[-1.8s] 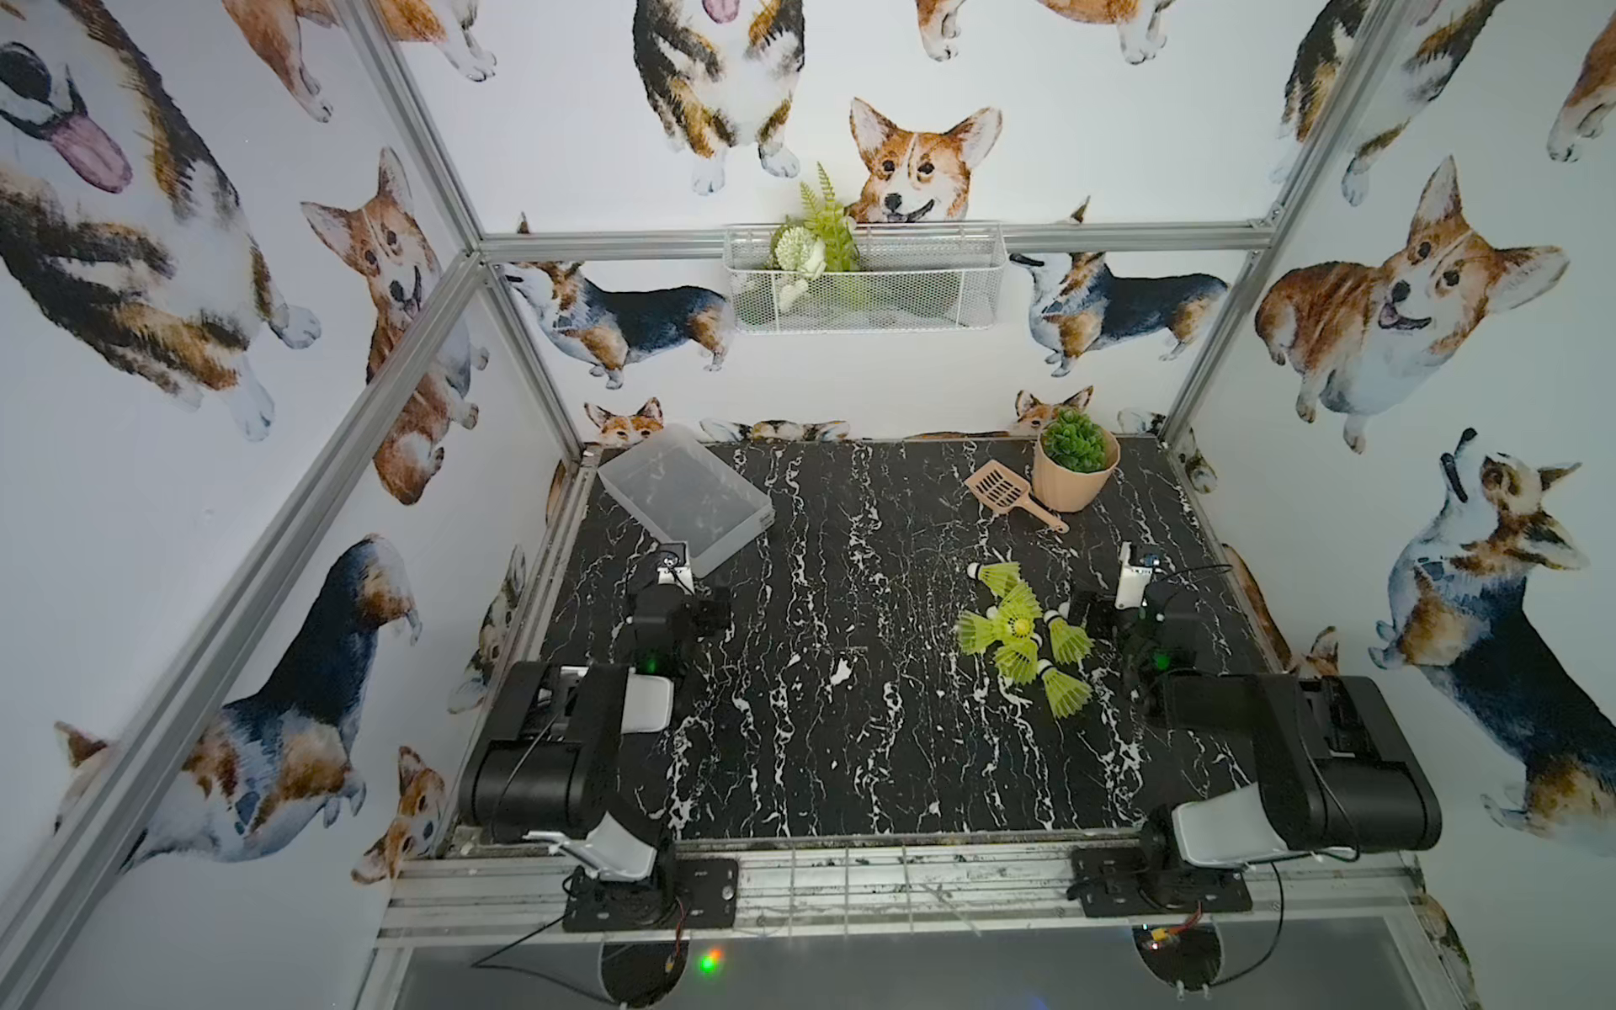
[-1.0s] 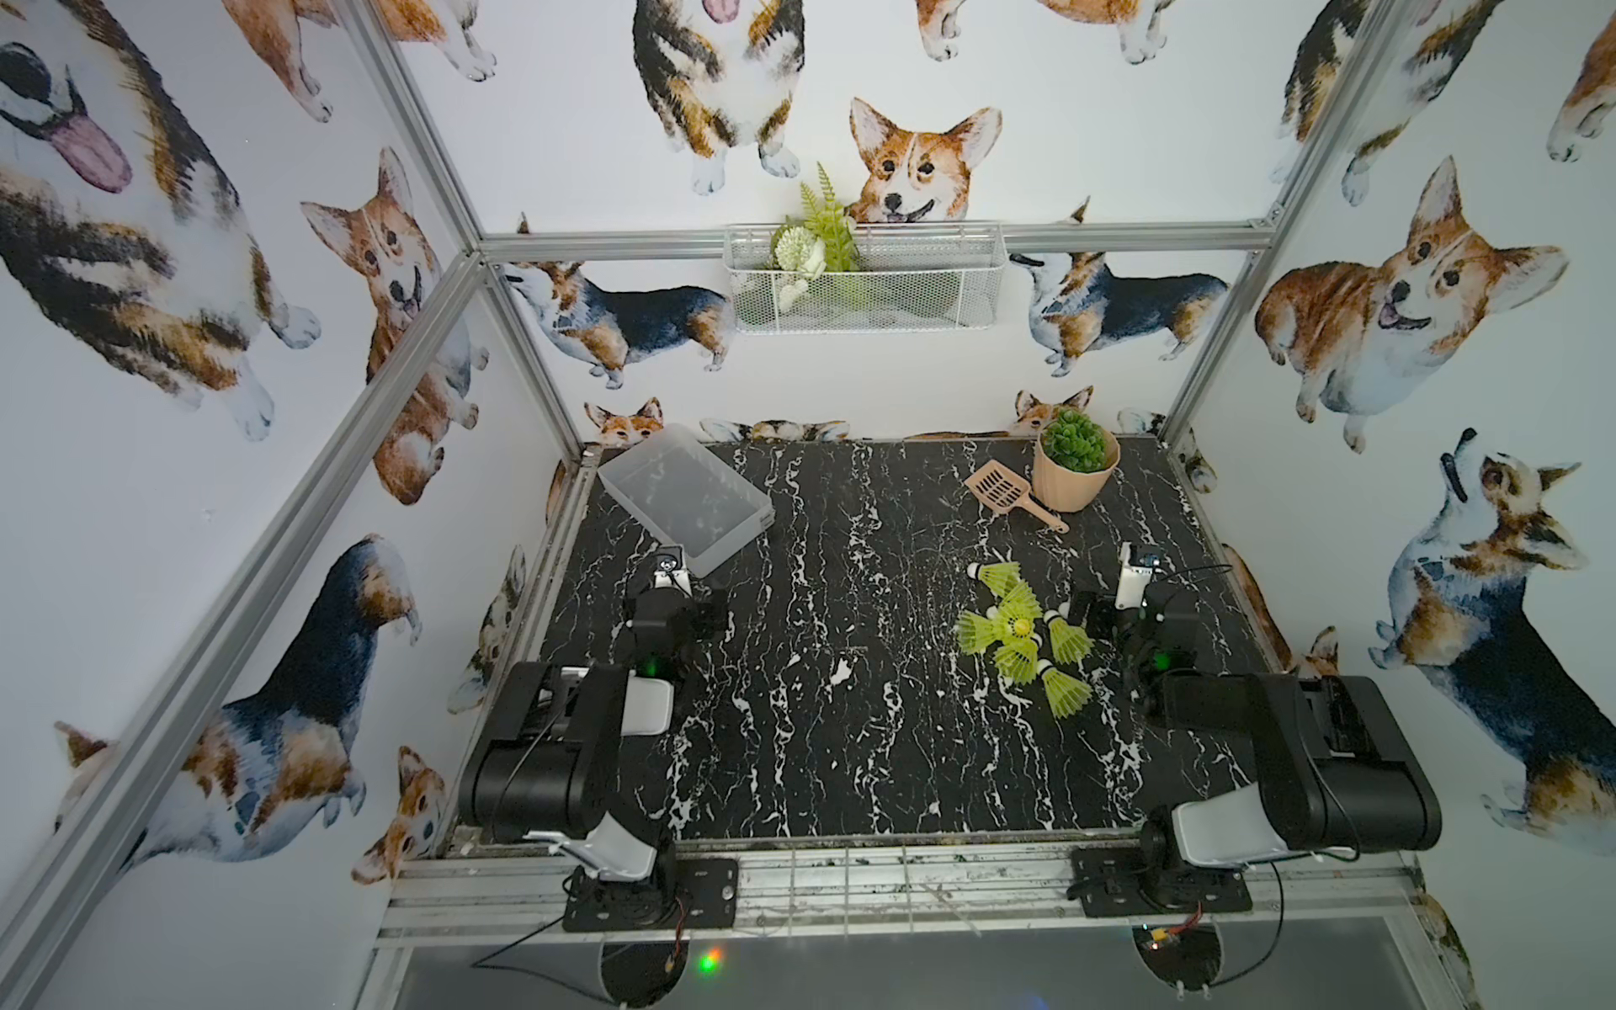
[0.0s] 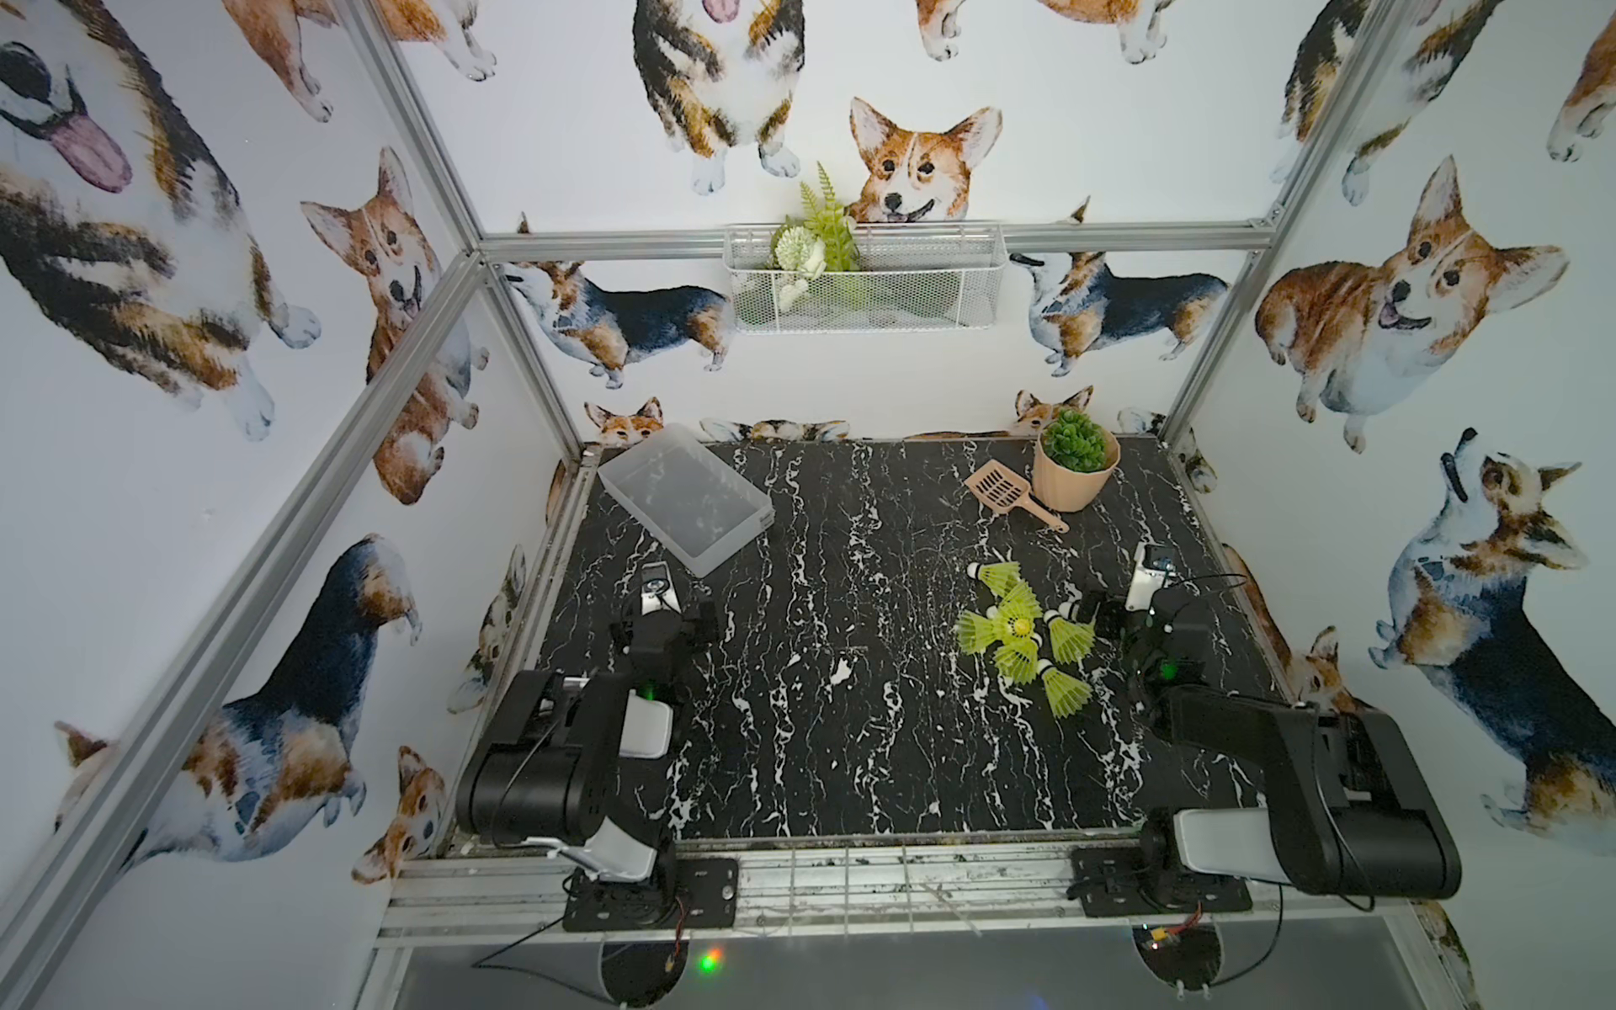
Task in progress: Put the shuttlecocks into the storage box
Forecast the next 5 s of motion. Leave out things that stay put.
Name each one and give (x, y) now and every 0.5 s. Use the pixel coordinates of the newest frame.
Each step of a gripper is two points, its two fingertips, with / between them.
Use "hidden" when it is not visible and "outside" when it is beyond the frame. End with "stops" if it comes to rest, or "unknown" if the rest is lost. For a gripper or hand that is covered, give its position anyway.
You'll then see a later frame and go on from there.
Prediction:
clear plastic storage box: (687, 497) (687, 497) (687, 497) (689, 497) (698, 496) (731, 503) (784, 533) (833, 587) (852, 617) stops
left gripper: (677, 616)/(707, 616) (662, 560)/(689, 557) (626, 500)/(646, 520) (644, 490)/(659, 510) (660, 499)/(672, 517) (688, 506)/(698, 523) (731, 530)/(742, 540) (779, 585)/(793, 585) (801, 618)/(816, 618) (797, 615)/(812, 618) (791, 609)/(806, 616)
right gripper: (1093, 601)/(1098, 631) (1101, 572)/(1106, 604) (1091, 548)/(1096, 581) (1078, 550)/(1083, 583) (1078, 552)/(1083, 585) (1078, 555)/(1083, 588) (1077, 562)/(1082, 595) (1071, 576)/(1077, 609) (1061, 594)/(1068, 629) (1041, 606)/(1050, 638) (1029, 611)/(1038, 637)

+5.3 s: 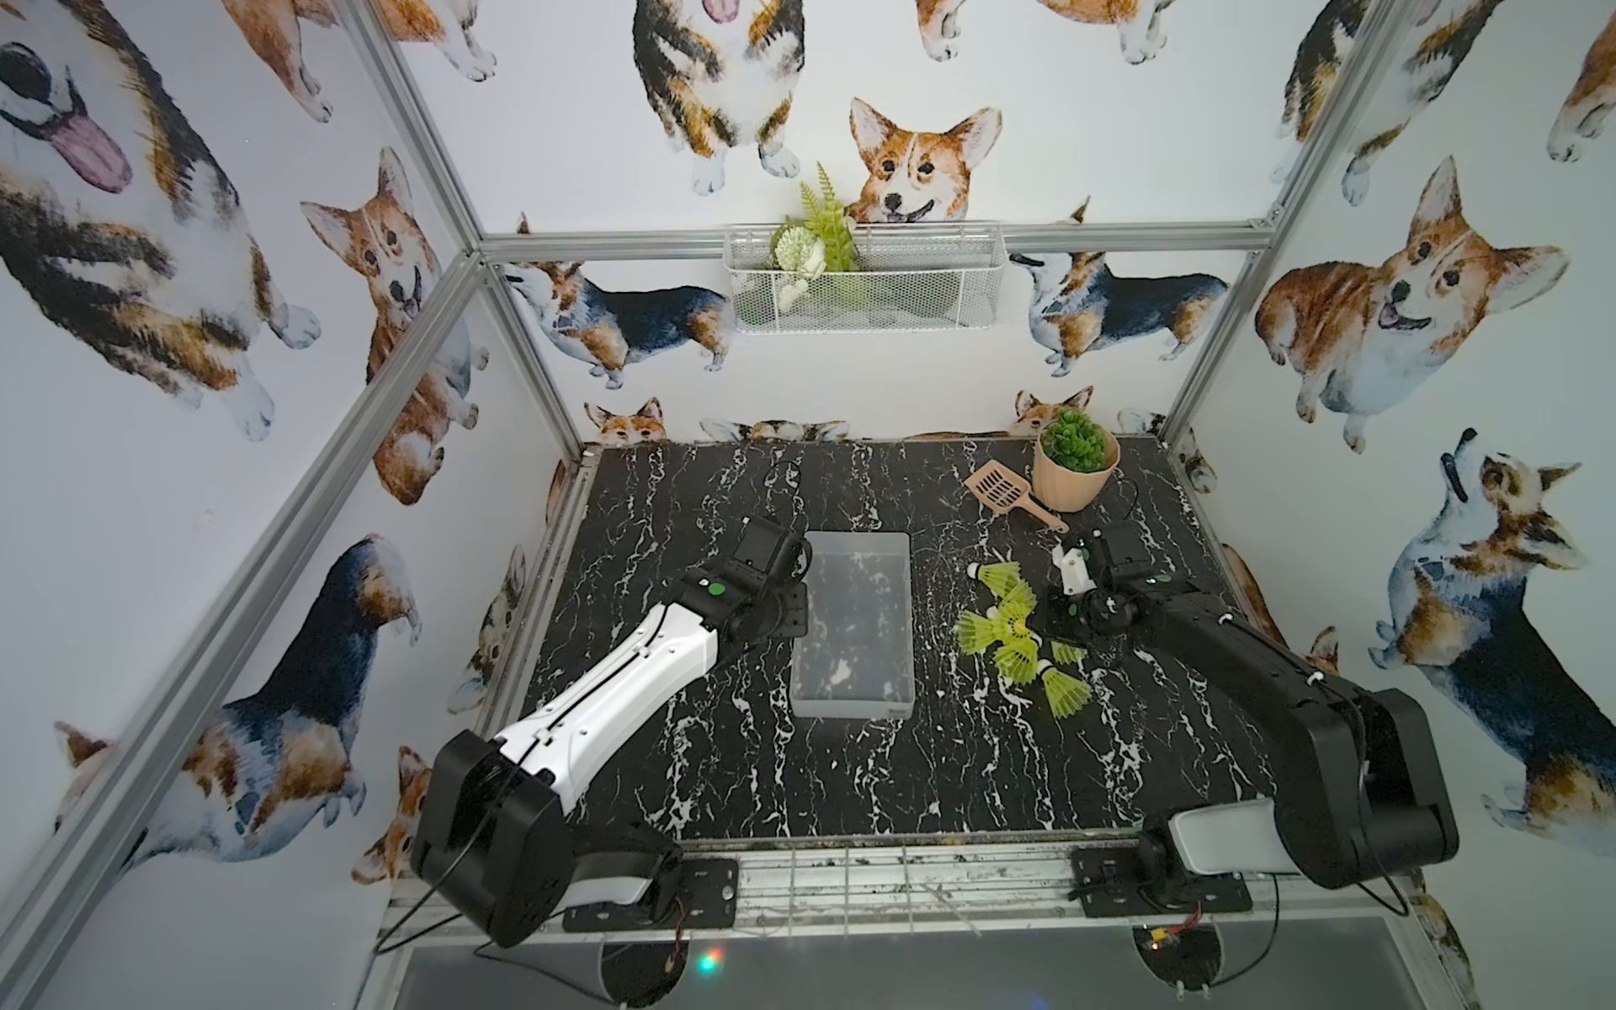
yellow-green shuttlecock: (1015, 636) (1015, 605) (1009, 588) (997, 596) hidden hidden hidden hidden (857, 552) (864, 568) (870, 567)
left gripper: (788, 606)/(803, 616) (835, 598)/(835, 625) (899, 606)/(887, 640) (971, 623)/(956, 650) (988, 611)/(976, 638) (990, 606)/(980, 629) (990, 606)/(980, 626) (923, 580)/(914, 598) (852, 541)/(848, 562) (858, 550)/(848, 568) (864, 549)/(853, 567)
right gripper: (1030, 611)/(1038, 631) (1036, 584)/(1042, 602) (1026, 560)/(1032, 579) (993, 557)/(1001, 576) (982, 567)/(993, 584) (982, 571)/(995, 586) (980, 566)/(1002, 586) (997, 538)/(1010, 571) (1015, 556)/(1031, 592) stops

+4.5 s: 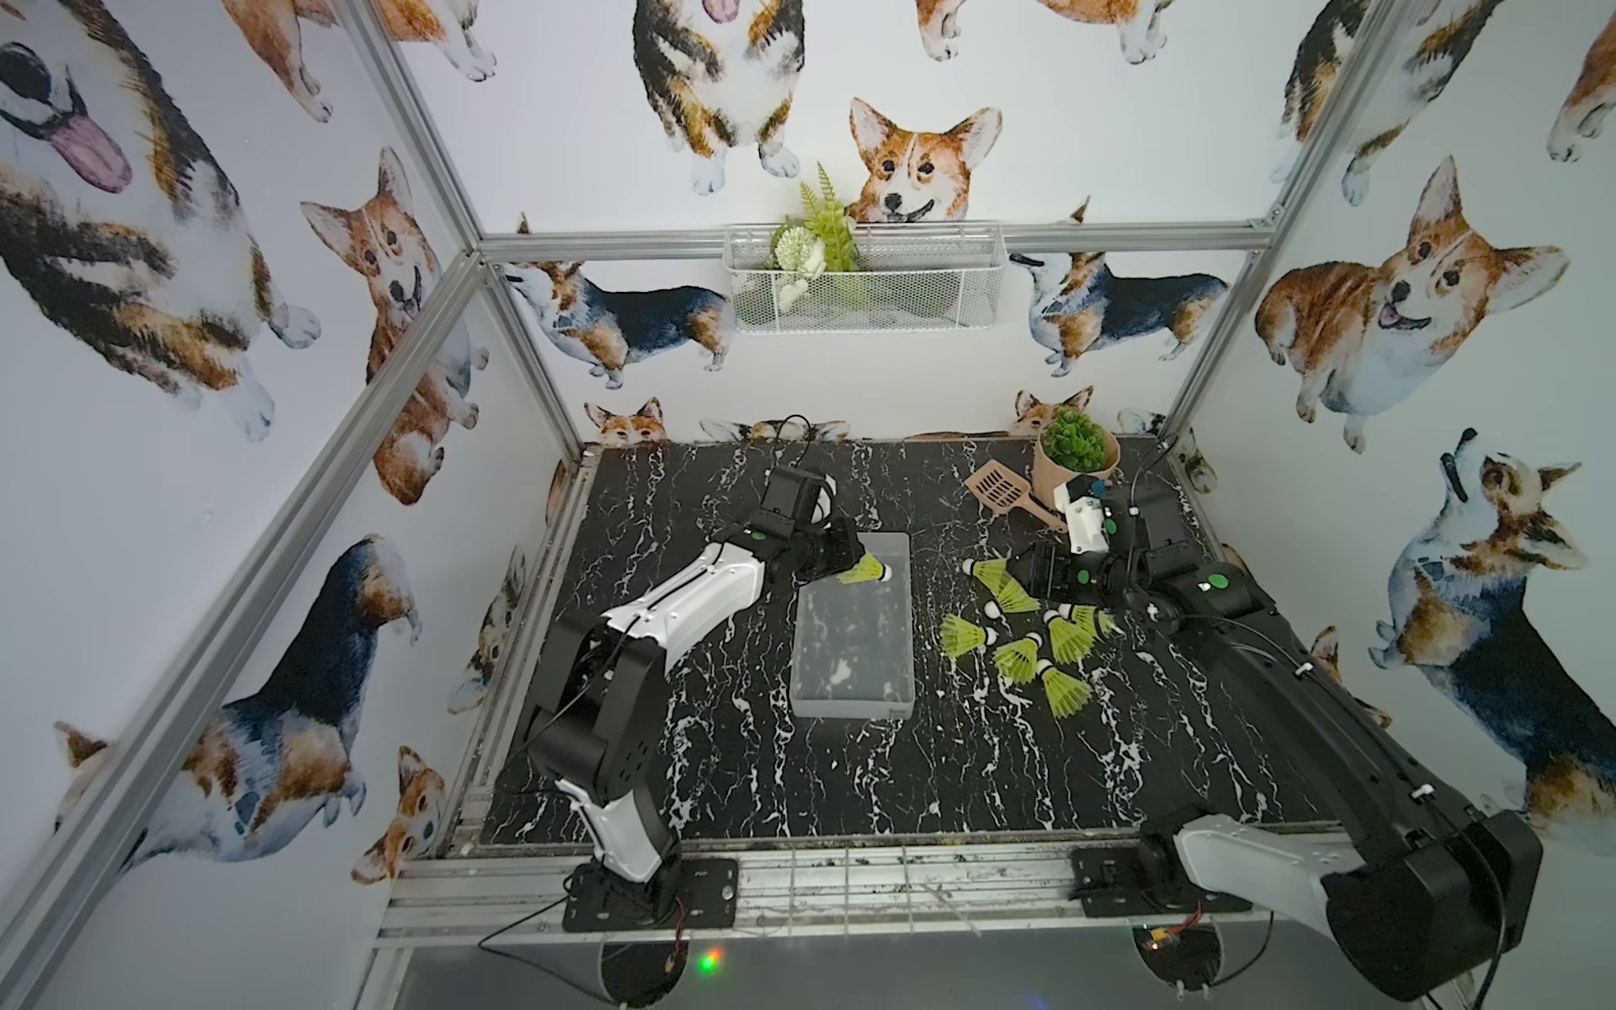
left gripper: (858, 550)/(848, 568) (864, 549)/(853, 567) (870, 549)/(858, 566) (874, 546)/(860, 565) (877, 538)/(859, 559) (878, 526)/(858, 550) (864, 527)/(846, 554) (840, 543)/(826, 576) (821, 557)/(811, 595) stops
right gripper: (1015, 561)/(1033, 596) (1012, 564)/(1030, 599) (1009, 568)/(1027, 602) (1006, 571)/(1024, 603) (1005, 571)/(1023, 603) (1007, 573)/(1025, 605) (1013, 584)/(1030, 616) (1020, 605)/(1037, 636) (1021, 625)/(1039, 654) (1004, 637)/(1022, 662) (1002, 637)/(1020, 661)

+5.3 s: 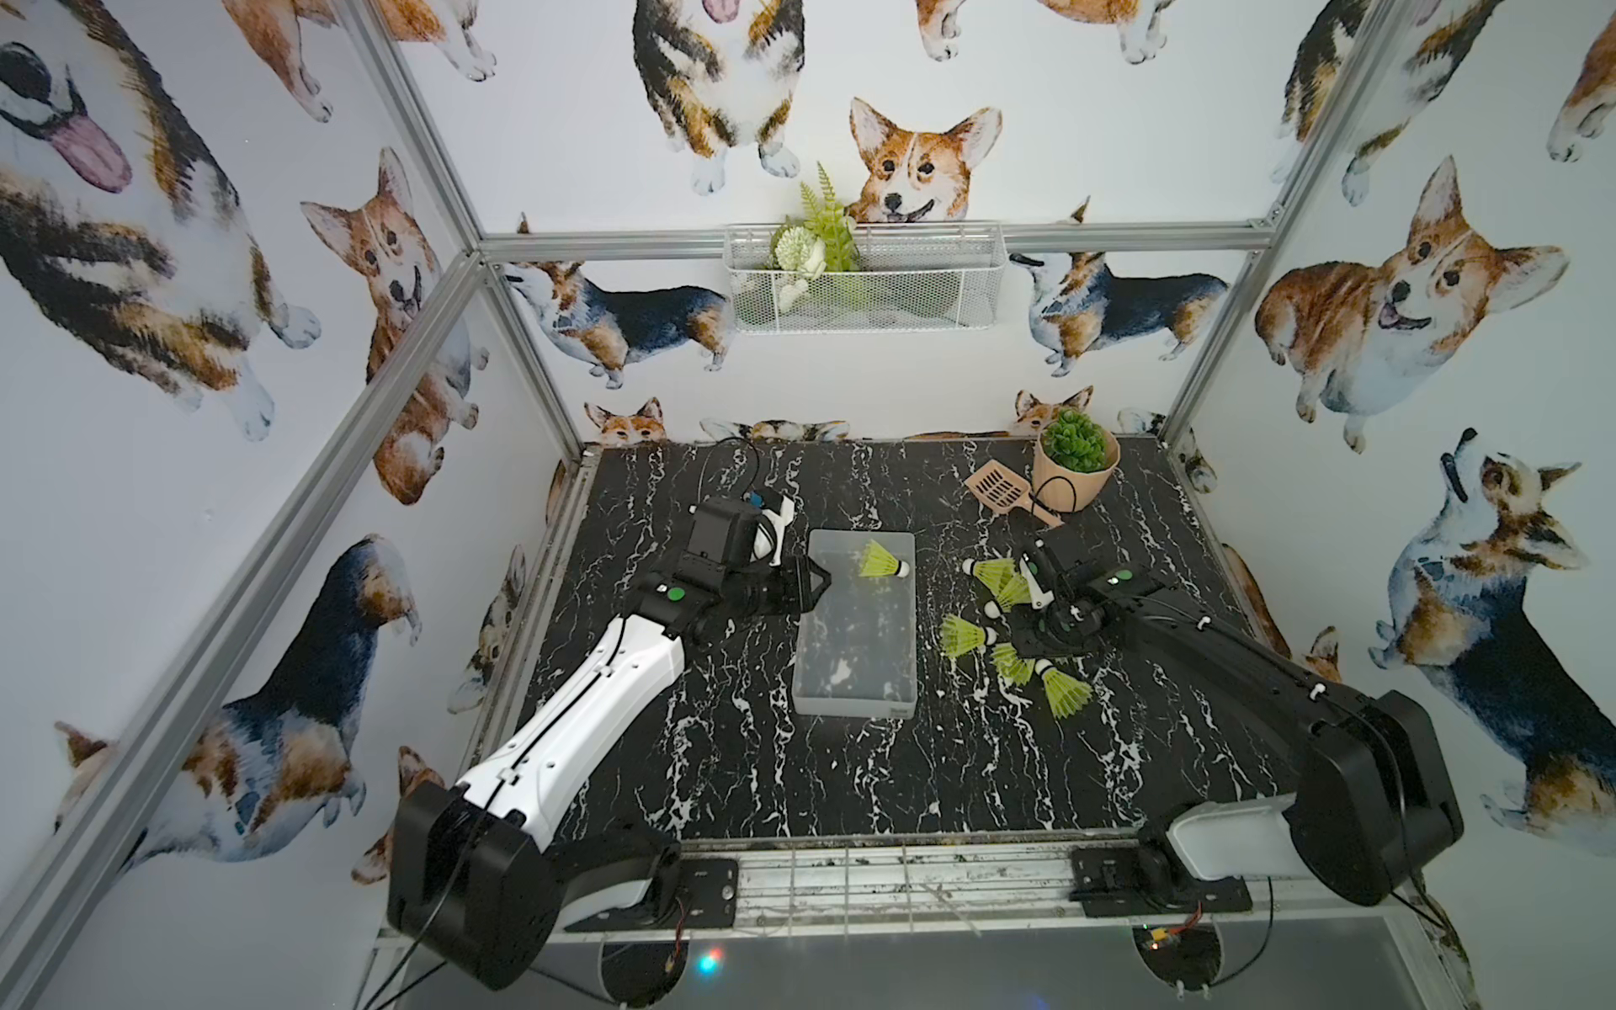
yellow-green shuttlecock: (1013, 662) (1008, 657) (1000, 649) (988, 637) (980, 629) (978, 624) (975, 619) (970, 616) (970, 598) stops
yellow-green shuttlecock: (965, 636) (965, 636) (964, 627) (963, 605) (963, 587) stops
left gripper: (828, 568)/(813, 606) (828, 570)/(813, 608) (828, 571)/(813, 609) (828, 571)/(813, 609) (828, 571)/(813, 609) (826, 574)/(811, 610) (826, 576)/(811, 611) (831, 578)/(816, 614) (937, 601)/(909, 634) (962, 593)/(942, 624) (958, 596)/(944, 619)
right gripper: (1013, 634)/(1030, 659) (1013, 642)/(1029, 665) (1008, 643)/(1023, 665) (998, 633)/(1011, 654) (989, 626)/(1001, 646) (986, 623)/(997, 641) (983, 619)/(993, 637) stops

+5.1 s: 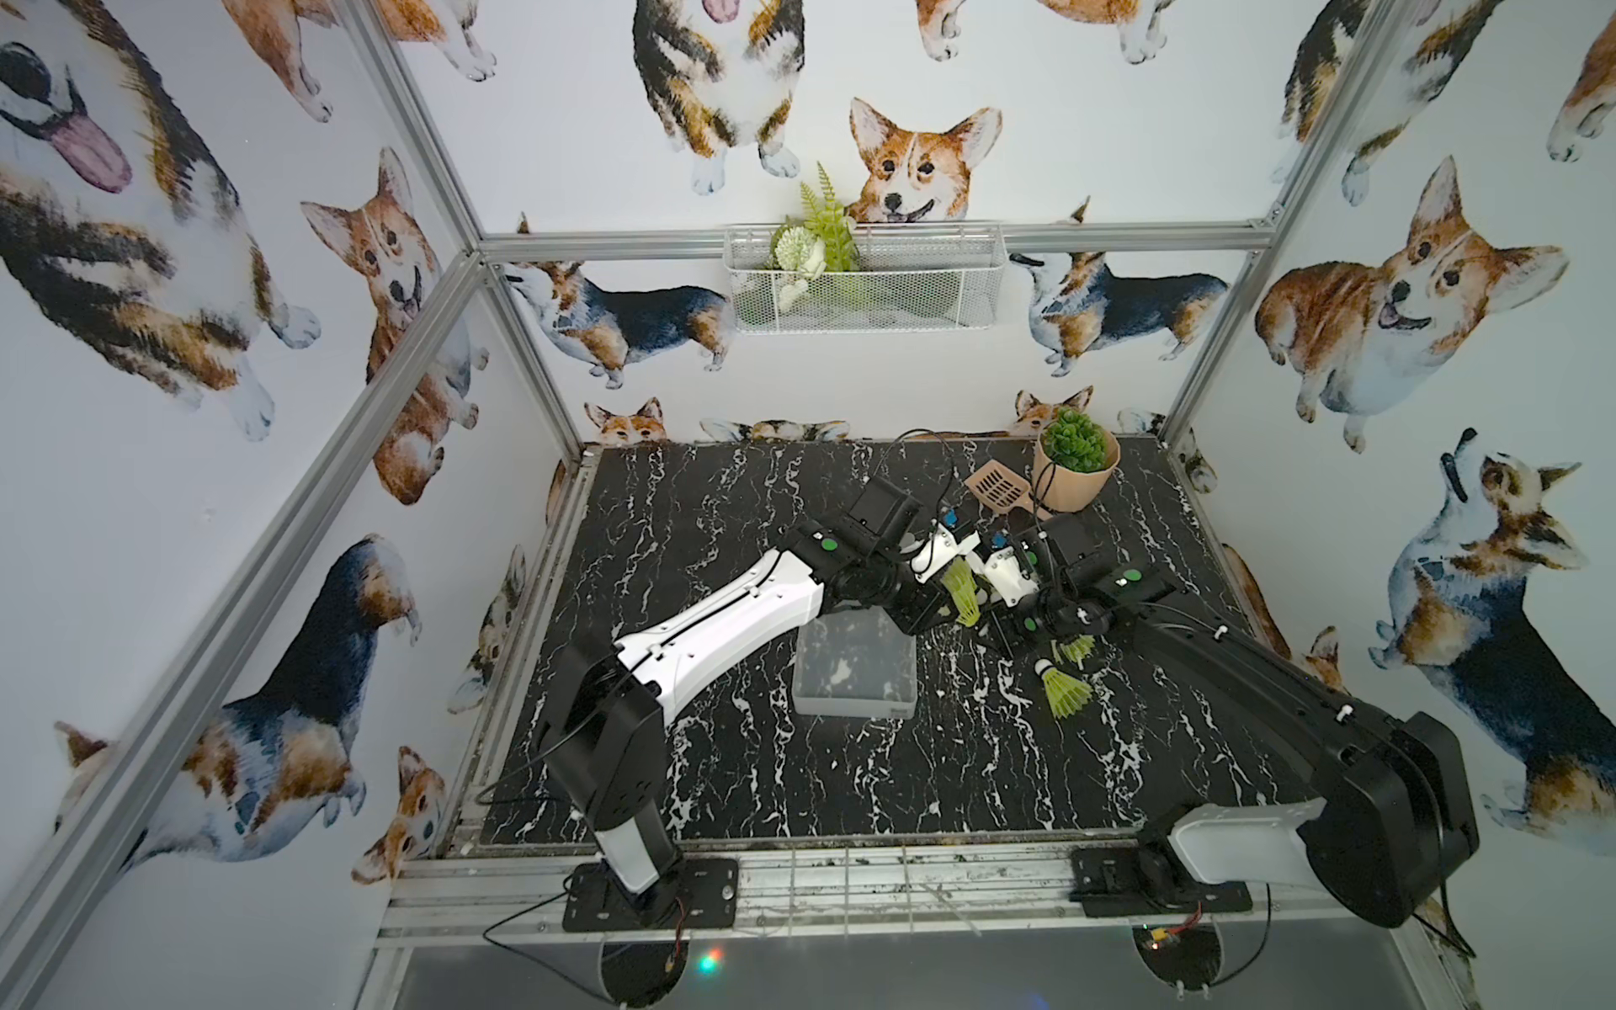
yellow-green shuttlecock: (962, 598) (962, 601) (894, 573) (863, 561) (836, 550) stops
left gripper: (957, 596)/(944, 619) (957, 598)/(944, 616) (891, 571)/(881, 588) (862, 554)/(851, 572) (836, 540)/(826, 558) (838, 545)/(828, 563) (841, 547)/(828, 565) (841, 544)/(826, 562) (841, 539)/(823, 560) (842, 530)/(819, 551) (829, 515)/(808, 539)
right gripper: (980, 614)/(987, 631) (980, 614)/(995, 644) (1007, 621)/(1025, 654) (1010, 624)/(1028, 657) stops

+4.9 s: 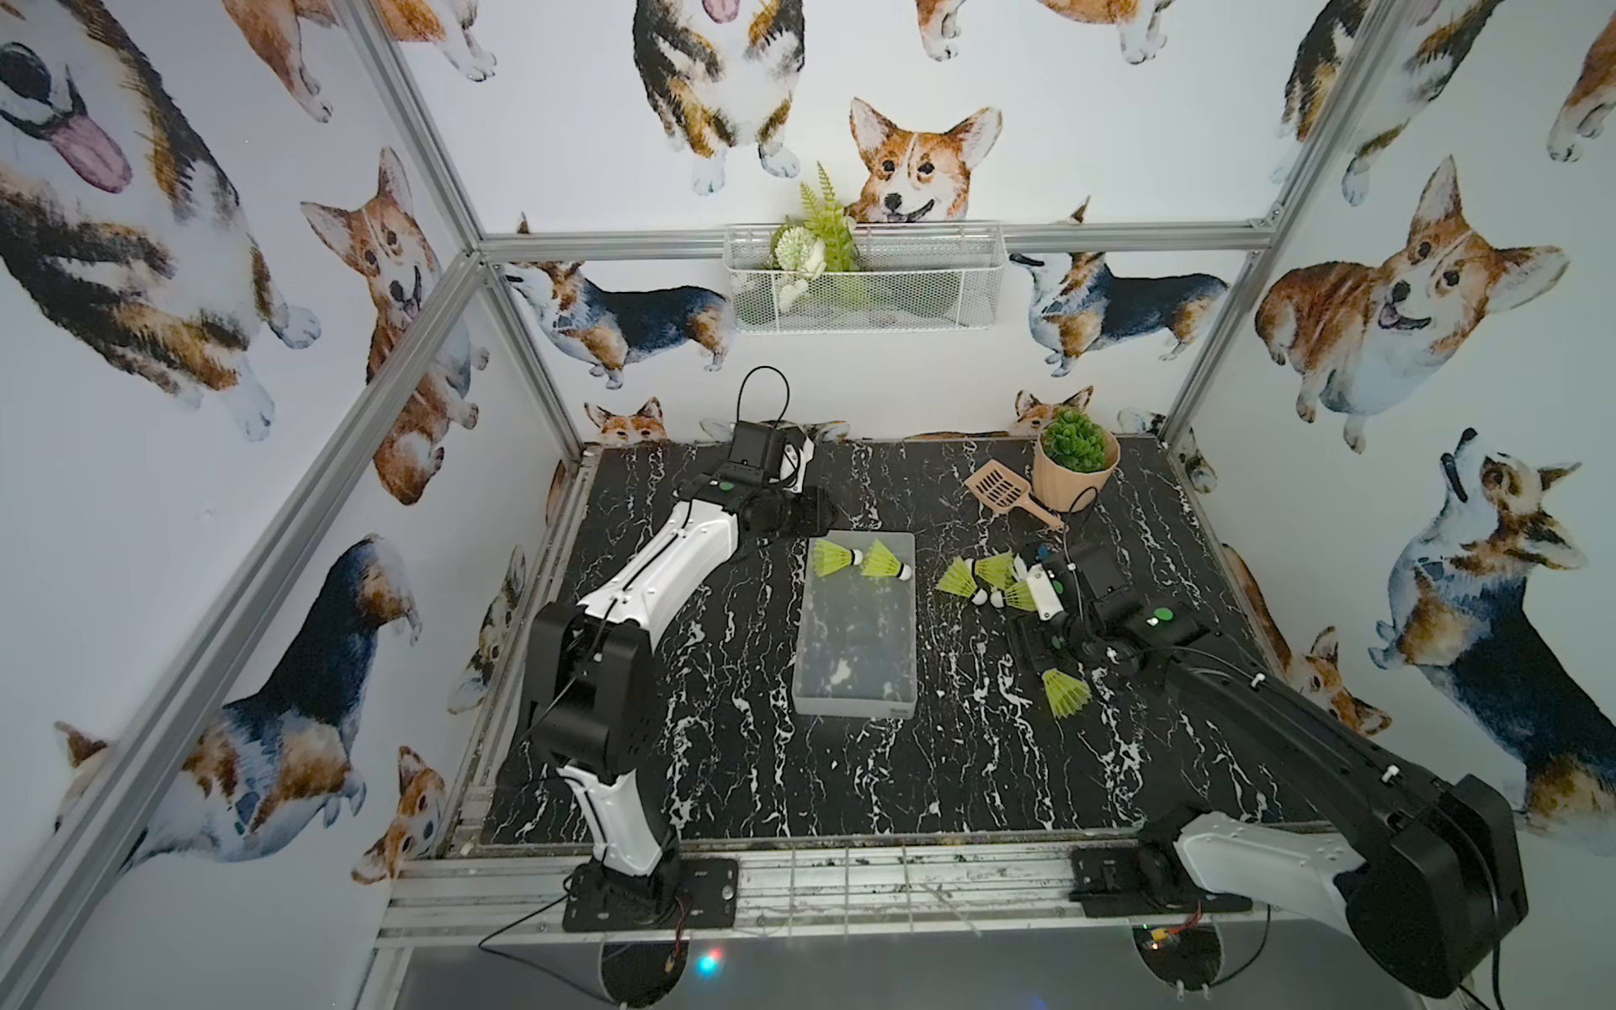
left gripper: (833, 513)/(811, 535) (800, 534)/(785, 567) (768, 559)/(755, 592) stops
right gripper: (1015, 629)/(1033, 662) (1037, 638)/(1057, 665) (1041, 666)/(1063, 678) (1034, 673)/(1053, 683) (1002, 660)/(1016, 674) (977, 632)/(989, 647) (1004, 635)/(1017, 651) (1016, 639)/(1029, 656) (1010, 639)/(1024, 656) stops

